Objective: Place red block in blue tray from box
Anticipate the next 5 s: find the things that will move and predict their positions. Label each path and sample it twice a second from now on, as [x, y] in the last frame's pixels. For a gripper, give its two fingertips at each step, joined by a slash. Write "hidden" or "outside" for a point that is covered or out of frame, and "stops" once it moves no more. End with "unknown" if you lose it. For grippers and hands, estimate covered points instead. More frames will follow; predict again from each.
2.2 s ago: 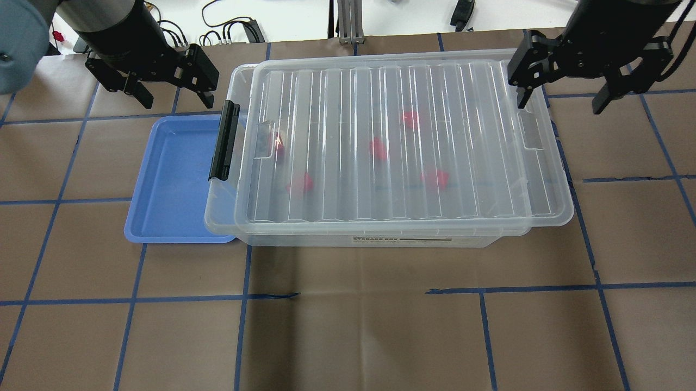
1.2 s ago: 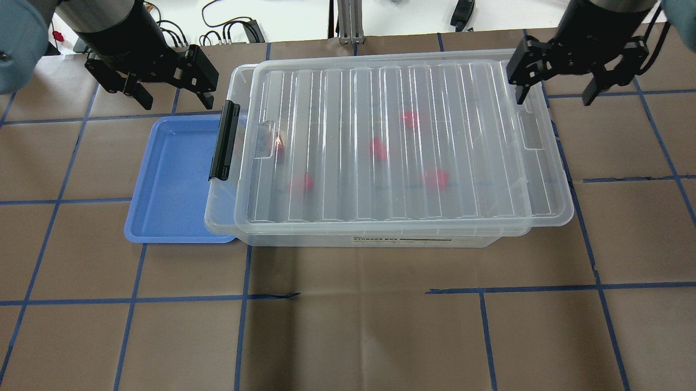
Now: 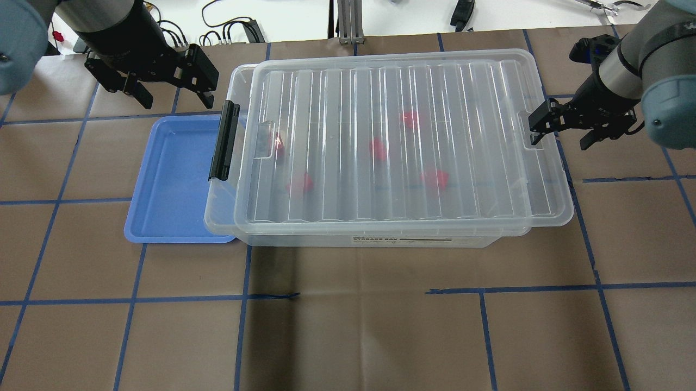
clear plastic box lid: [399, 139] [402, 139] [435, 139] [478, 140] [486, 141] stops
red block: [300, 184] [300, 184] [300, 184] [300, 184] [300, 184] [300, 184] [300, 184] [300, 184] [300, 183] [299, 179] [282, 143]
robot's left gripper: [154, 105]/[210, 103] [154, 105]/[209, 104] [154, 105]/[210, 104] [155, 106]/[210, 105] [165, 103]/[215, 114] [222, 97]/[252, 126] [274, 132]/[296, 161] [285, 158]/[303, 186] [291, 170]/[305, 196] [295, 176]/[303, 191] [277, 140]/[284, 151]
robot's right gripper: [535, 140]/[581, 145] [542, 144]/[588, 142] [578, 142]/[624, 135] [627, 143]/[675, 134] [653, 132]/outside [623, 91]/[685, 93] [512, 86]/[576, 95] [484, 91]/[546, 97] [491, 87]/[553, 91] [499, 87]/[560, 92] [498, 87]/[560, 92]

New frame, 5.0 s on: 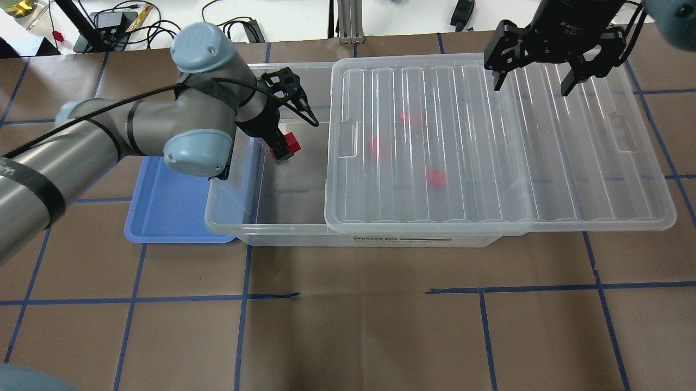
clear plastic box lid: [489, 141] [489, 141] [489, 141] [489, 141] [489, 141] [481, 140] [466, 139] [430, 140] [411, 141] stops
red block: [287, 144] [198, 112] [157, 138] [170, 162] [184, 169] [189, 172] stops
robot's left gripper: [280, 143]/[287, 154] [196, 113]/[206, 124] [153, 137]/[157, 150] [172, 161]/[170, 174] [187, 166]/[185, 178] [185, 158]/[182, 180] [177, 135]/[177, 166] [172, 133]/[194, 155] [173, 126]/[224, 129] [169, 107]/[227, 100] [157, 104]/[216, 99]
robot's right gripper: [498, 87]/[560, 92] [501, 87]/[563, 91] [594, 75]/[658, 76] outside [692, 148]/outside [660, 148]/outside [628, 146]/[675, 151] [591, 146]/[637, 151] [562, 143]/[608, 149] [550, 122]/[600, 127] [494, 102]/[549, 110]

